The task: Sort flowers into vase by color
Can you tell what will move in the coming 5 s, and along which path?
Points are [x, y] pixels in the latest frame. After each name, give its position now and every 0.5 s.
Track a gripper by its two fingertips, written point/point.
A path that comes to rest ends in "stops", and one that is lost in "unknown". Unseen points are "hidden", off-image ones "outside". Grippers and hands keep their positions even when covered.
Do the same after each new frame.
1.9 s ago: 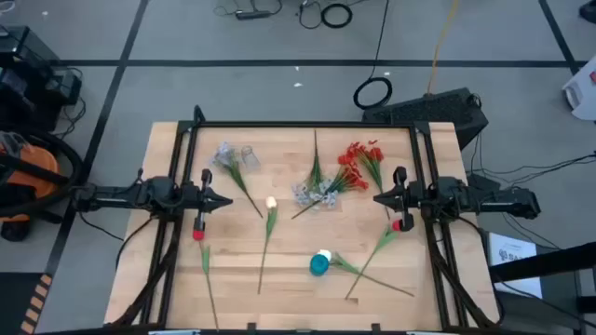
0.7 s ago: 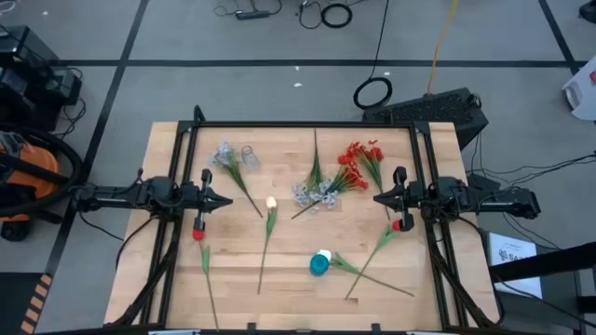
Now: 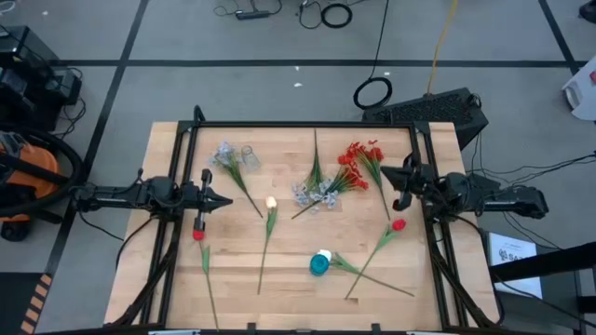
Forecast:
red tulip: [377, 254] [377, 254] [377, 254] [377, 254] [377, 255] [376, 256] [375, 227] [350, 191] [329, 202] [329, 209] [331, 216]
white tulip: [358, 272] [358, 272] [358, 272] [358, 272] [358, 272] [358, 272] [352, 280] stops
robot's right gripper: [380, 167]/[380, 167] [376, 135]/[376, 135] [382, 180]/[382, 180] [377, 226]/[381, 227] [379, 242]/[386, 244] [378, 242]/[379, 242] [373, 215]/[373, 215] [346, 183]/[346, 183] [325, 207]/[325, 207] [324, 212]/[324, 212] [327, 223]/[327, 223]

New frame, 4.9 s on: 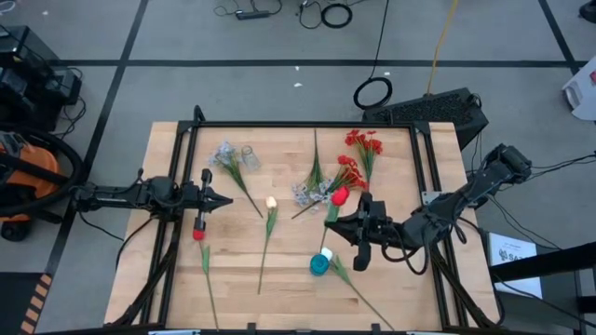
red tulip: [332, 215] [327, 222] [319, 235] [320, 239] [317, 240] [313, 241] stops
robot's left gripper: [232, 202]/[232, 202] [232, 202]/[232, 202] [232, 202]/[232, 202] [230, 198]/[230, 198] [230, 181]/[230, 181] [235, 178]/[235, 178] [236, 174]/[238, 173] [241, 181]/[244, 181] [257, 181]/[263, 177] [239, 182]/[247, 178] [235, 187]/[243, 184]
robot's right gripper: [327, 222]/[327, 222] [323, 229]/[323, 229] [315, 243]/[316, 241] [318, 248]/[319, 242] [346, 241]/[347, 233] [380, 207]/[380, 207] [378, 193]/[378, 193] [376, 190]/[376, 190] stops

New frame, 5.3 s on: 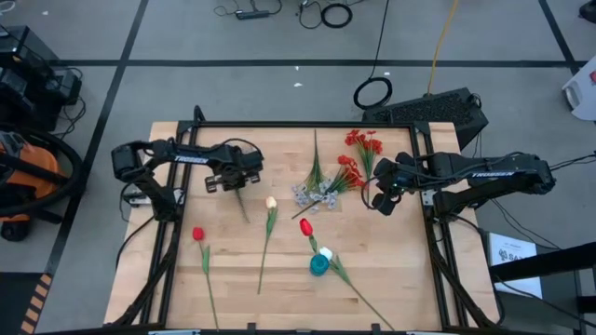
pale blue flower bunch: [232, 174] [210, 144] [220, 81] [239, 87] [241, 95] [242, 101] [241, 107] [243, 114] [242, 118] stops
robot's left gripper: [230, 190]/[231, 189] [218, 158]/[219, 158] [234, 101]/[235, 101] [255, 116]/[256, 116] [249, 117]/[250, 117] [247, 119]/[248, 119] [245, 125]/[247, 127] [243, 130]/[250, 137] [236, 142]/[243, 149] [229, 151]/[235, 158] [231, 161]/[236, 168]
robot's right gripper: [377, 186]/[377, 186] [375, 182]/[375, 182] [374, 175]/[374, 175] [368, 178]/[368, 178] [366, 184]/[366, 184] [365, 183]/[365, 183] [365, 183]/[365, 183] [363, 183]/[363, 183] [361, 174]/[361, 174] [372, 152]/[376, 152] [366, 169]/[376, 166]

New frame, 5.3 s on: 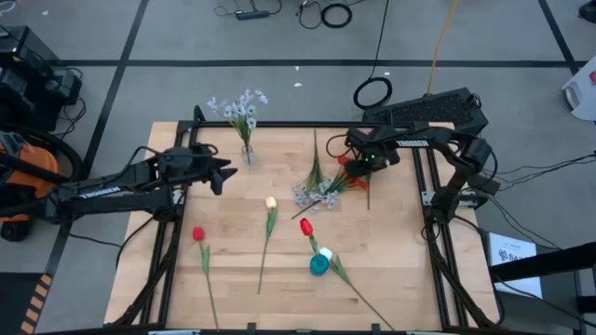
red tulip: [312, 242] [312, 242] [312, 242] [312, 242] [312, 242] [312, 239] [310, 254] [305, 301] [296, 294] [295, 290] [297, 289]
red flower bunch: [366, 159] [369, 157] [368, 152] [361, 182] [351, 215] [340, 233] [335, 241] [331, 247] [329, 245] [331, 234] [352, 197]
white tulip: [351, 283] [351, 283] [351, 283] [351, 283] [351, 283] [351, 283] [351, 283] [351, 283] [357, 260] [359, 254] [359, 254]
teal vase: [319, 265] [319, 265] [319, 265] [319, 265] [319, 265] [318, 263] [318, 263] [318, 272] [325, 232] [316, 216] [319, 217]
robot's left gripper: [231, 162]/[237, 170] [231, 161]/[237, 170] [237, 160]/[242, 170] [248, 180]/[251, 192] [254, 189]/[257, 202] stops
robot's right gripper: [367, 177]/[373, 175] [376, 173]/[376, 173] [369, 168]/[369, 168] [355, 191]/[355, 191] [336, 232]/[336, 232] [324, 248]/[324, 248] [326, 247]/[326, 247] [320, 251]/[320, 250] [318, 247]/[318, 246] [320, 239]/[320, 238] [346, 204]/[346, 204]

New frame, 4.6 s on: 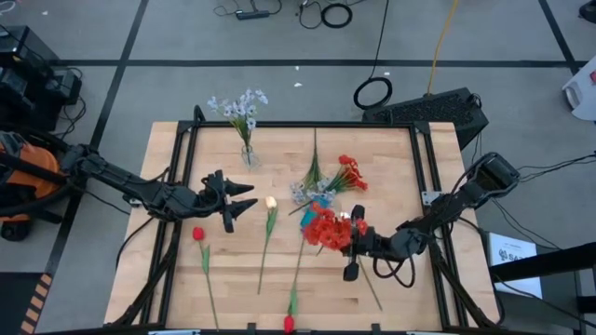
red flower bunch: [332, 231] [357, 189] [373, 209] [374, 219] stops
teal vase: [314, 214] [320, 218] [323, 220] [322, 219] [319, 218] [319, 218] [319, 218] [318, 219] [316, 208] [314, 194] [315, 186]
robot's left gripper: [254, 188]/[257, 200] [253, 186]/[257, 198] [251, 177]/[257, 189] [251, 174]/[257, 187] [248, 171]/[255, 183] stops
robot's right gripper: [322, 235]/[322, 235] [354, 205]/[354, 205] [381, 223]/[382, 222] [373, 240]/[381, 239] [352, 215]/[358, 212] [313, 195]/[314, 184] [324, 213]/[318, 205] [327, 221]/[313, 209] [326, 227]/[312, 216] [332, 199]/[321, 191] [308, 196]/[311, 182]

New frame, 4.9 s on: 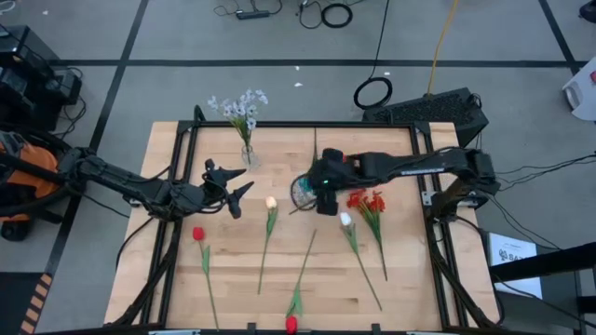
teal vase: [313, 183] [321, 195] [321, 202] [319, 205] [317, 207] [318, 211] stops
robot's right gripper: [314, 193]/[316, 179] [312, 202]/[319, 190] [311, 209]/[319, 197] [307, 214]/[313, 200] [307, 214]/[313, 200] [306, 216]/[313, 200] [306, 215]/[313, 195] [316, 198]/[324, 177] [328, 180]/[341, 163] [362, 192]/[379, 185] [366, 221]/[377, 218]

